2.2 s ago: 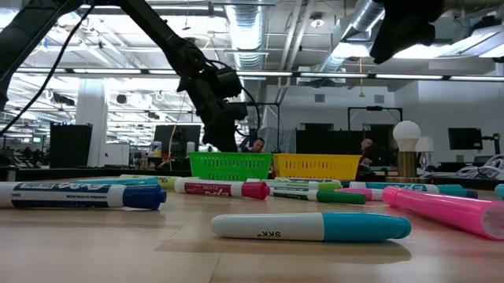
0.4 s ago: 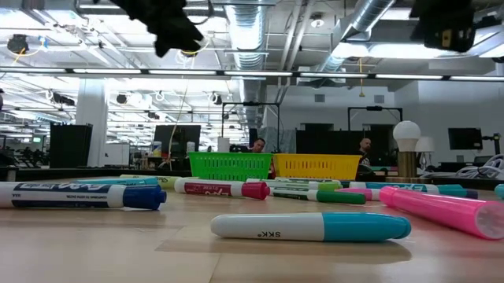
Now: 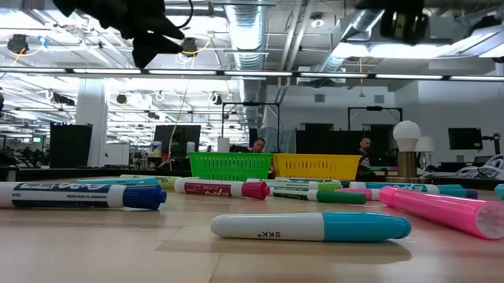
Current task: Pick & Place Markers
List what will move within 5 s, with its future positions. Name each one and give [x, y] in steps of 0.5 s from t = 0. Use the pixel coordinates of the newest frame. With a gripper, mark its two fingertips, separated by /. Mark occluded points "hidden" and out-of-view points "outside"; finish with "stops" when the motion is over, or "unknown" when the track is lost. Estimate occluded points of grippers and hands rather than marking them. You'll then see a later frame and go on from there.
white marker with pink cap: [377, 194] [377, 194] [377, 194] [377, 194] [377, 194] [377, 194] [377, 194] [377, 194] [377, 194] [376, 191] [369, 173]
robot's left gripper: [183, 51]/[183, 39] [181, 53]/[180, 40] [182, 54]/[180, 41] [182, 53]/[181, 41] [182, 53]/[181, 40] [183, 52]/[181, 40] [183, 62]/[181, 50] [183, 61]/[182, 49] stops
robot's right gripper: outside/[358, 9] [387, 87]/[385, 104] [383, 142]/[382, 152] [367, 136]/[366, 146] [386, 171]/[383, 174] [386, 182]/[381, 183] [388, 201]/[383, 201] [389, 207]/[385, 206] [388, 208]/[385, 207] [388, 208]/[386, 207] [385, 199]/[384, 199]

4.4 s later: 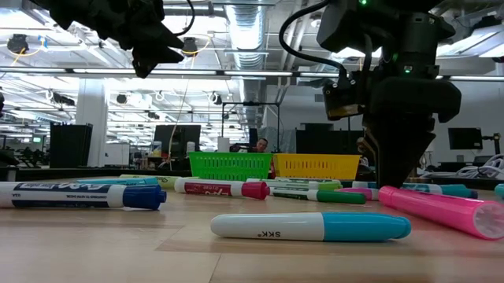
white marker with pink cap: [377, 194] [371, 176] [364, 158] [315, 93] [254, 16] [236, 1] [231, 2] [232, 4] [232, 6] stops
robot's left gripper: [184, 60]/[183, 48] [185, 58]/[184, 46] [186, 56]/[185, 44] [196, 35]/[195, 20] [199, 19]/[198, 1] [222, 28]/[222, 10] [226, 19]/[224, 0] [226, 5]/outside [232, 14]/outside [236, 17]/outside [240, 14]/outside
robot's right gripper: [388, 208]/[386, 207] [387, 204]/[385, 204] [374, 169]/[373, 170] [293, 46]/[294, 51] outside/[244, 2] outside/[229, 4] outside/[229, 2] outside/[229, 3] [229, 0]/[230, 5] [229, 2]/[230, 7] [230, 4]/[230, 9]

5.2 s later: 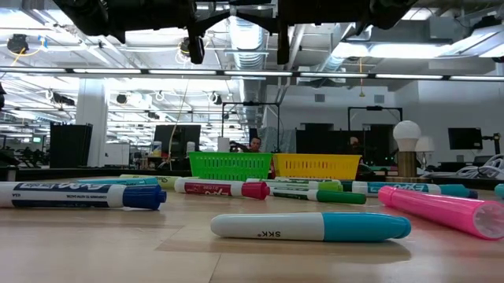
white marker with pink cap: [233, 9] [233, 9] [233, 13] [235, 43] [243, 89] [247, 133] [246, 146] [246, 153] [243, 160] hidden hidden
robot's left gripper: [239, 9]/[238, 0] [239, 7]/[238, 1] [239, 12]/[238, 7] [234, 43]/[234, 39] [256, 90]/[257, 88] [248, 136]/[249, 136] [247, 154]/[248, 154] [244, 159]/[245, 159] [244, 158]/[245, 159] [250, 72]/[252, 68] [221, 25]/[220, 14]
robot's right gripper: [230, 5]/[230, 9] [229, 2]/[230, 8] [229, 6]/[230, 29] [250, 56]/[256, 78] [266, 65]/[271, 82] [305, 51]/[308, 64] [330, 55]/[332, 69] stops

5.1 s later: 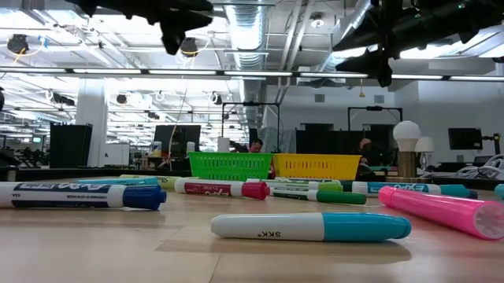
white SKK marker with teal cap: [311, 227] [311, 227] [311, 227] [311, 227] [311, 227] [311, 227] [311, 227] [311, 227] [311, 227] [320, 230] [332, 232]
robot's left gripper: [214, 21]/[212, 9] outside outside outside [324, 7]/outside [338, 70]/[355, 33] [335, 47]/[355, 4] [318, 145]/[338, 123] [293, 155]/[307, 141] [317, 175]/[333, 166] [355, 257]/[382, 264]

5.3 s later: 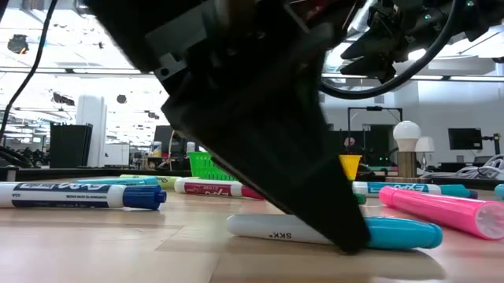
white SKK marker with teal cap: [334, 231] [310, 217] [315, 211] [315, 211] [315, 209] [307, 204] hidden hidden [246, 27] [237, 88] [238, 121]
robot's left gripper: [310, 274]/outside [310, 249]/[318, 261] [314, 241]/[323, 252] [319, 239]/[330, 248] [322, 217]/[331, 222] [322, 215]/[328, 217] [337, 87]/[344, 81] outside [260, 29]/[263, 28] [233, 98]/[235, 98] [242, 115]/[243, 115]

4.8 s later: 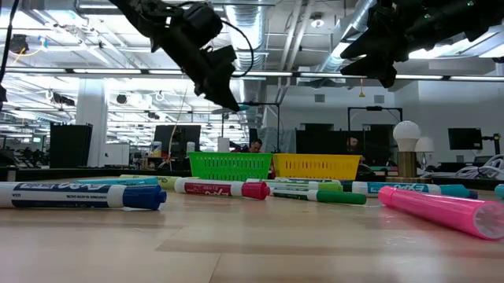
white SKK marker with teal cap: [235, 109] [243, 139] [241, 149] [239, 157] hidden hidden hidden hidden hidden hidden hidden
robot's left gripper: [236, 110]/[237, 110] [247, 138]/[248, 138] [243, 150]/[245, 150] [242, 159]/[243, 160] [240, 159]/[243, 160] [244, 135]/[249, 134] [244, 23]/[248, 10] outside outside [82, 81]/[107, 69] [22, 141]/[57, 135]

